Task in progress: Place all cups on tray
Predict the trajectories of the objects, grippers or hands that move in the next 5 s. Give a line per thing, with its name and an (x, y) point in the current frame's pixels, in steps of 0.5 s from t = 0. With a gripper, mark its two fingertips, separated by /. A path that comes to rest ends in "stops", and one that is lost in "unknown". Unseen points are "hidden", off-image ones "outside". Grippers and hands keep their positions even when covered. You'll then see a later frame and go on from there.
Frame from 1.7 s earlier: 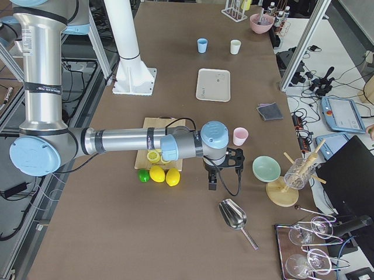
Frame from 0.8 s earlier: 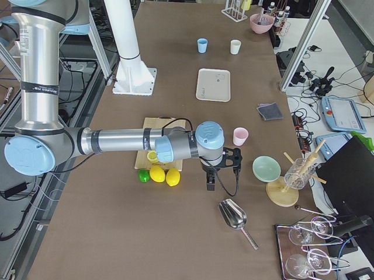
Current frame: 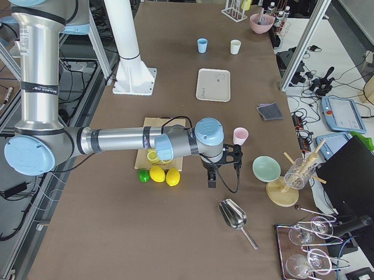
green cup: hidden hidden hidden (209, 143) (209, 143) (209, 143) hidden hidden hidden (205, 88) hidden
robot's left gripper: outside outside outside outside outside outside (214, 2)/(214, 6) (211, 16)/(211, 20) (209, 24)/(210, 28) (205, 33)/(205, 38) (200, 41)/(200, 45)
robot's right gripper: (213, 163)/(213, 184) (209, 160)/(209, 181) (207, 143)/(210, 162) (211, 136)/(213, 152) (212, 139)/(214, 154) (209, 141)/(210, 152) (211, 133)/(212, 134) (212, 103)/(212, 104) (205, 91)/(205, 91) (205, 88)/(204, 93) (210, 83)/(208, 95)

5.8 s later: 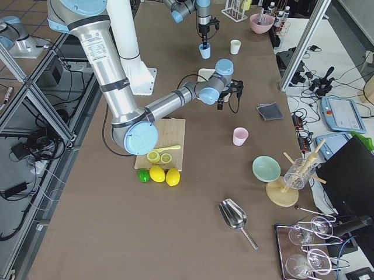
blue cup: (205, 51) (206, 62) (207, 72) stops
pink cup: (240, 136) (240, 136) (240, 136) (240, 136) (240, 132) (240, 120) (236, 110) (230, 100) (223, 90) (220, 86) (220, 86)
robot's left gripper: (205, 49)/(205, 49) (204, 62)/(205, 63) (206, 69)/(206, 69) (206, 67)/(207, 71) (205, 61)/(207, 69) (210, 46)/(212, 52) (222, 27)/(222, 34) (231, 22)/(231, 29) (237, 29)/(237, 35) (236, 36)/(236, 42) (234, 42)/(234, 45)
robot's right gripper: (222, 94)/(220, 108) (230, 115)/(230, 129) (235, 127)/(234, 141) (240, 131)/(238, 143) (239, 136)/(238, 145) (239, 130)/(239, 130) (232, 96)/(232, 97) (221, 88)/(221, 88) (220, 80)/(218, 87) (223, 74)/(221, 86) (224, 75)/(222, 86)

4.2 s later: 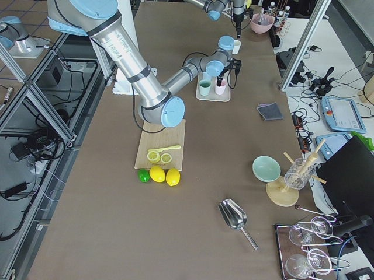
cream cup: (235, 47) hidden hidden hidden hidden hidden hidden (220, 71) stops
robot's left gripper: (237, 31)/(238, 38) (235, 38)/(235, 44) (234, 44)/(234, 44) (235, 47)/(235, 47) (223, 61)/(223, 62) (220, 64)/(220, 66) (225, 41)/(225, 47) (225, 15)/(222, 21) (216, 4)/(213, 10) (215, 2)/(213, 7) outside/(215, 5)
robot's right gripper: (221, 76)/(219, 86) (224, 74)/(222, 86) (224, 75)/(222, 86) (227, 76)/(225, 88) (229, 83)/(228, 96) (229, 85)/(227, 98) (234, 91)/(233, 105) (236, 122)/(239, 137) (224, 159)/(229, 177) (218, 169)/(223, 187) (216, 171)/(221, 190)

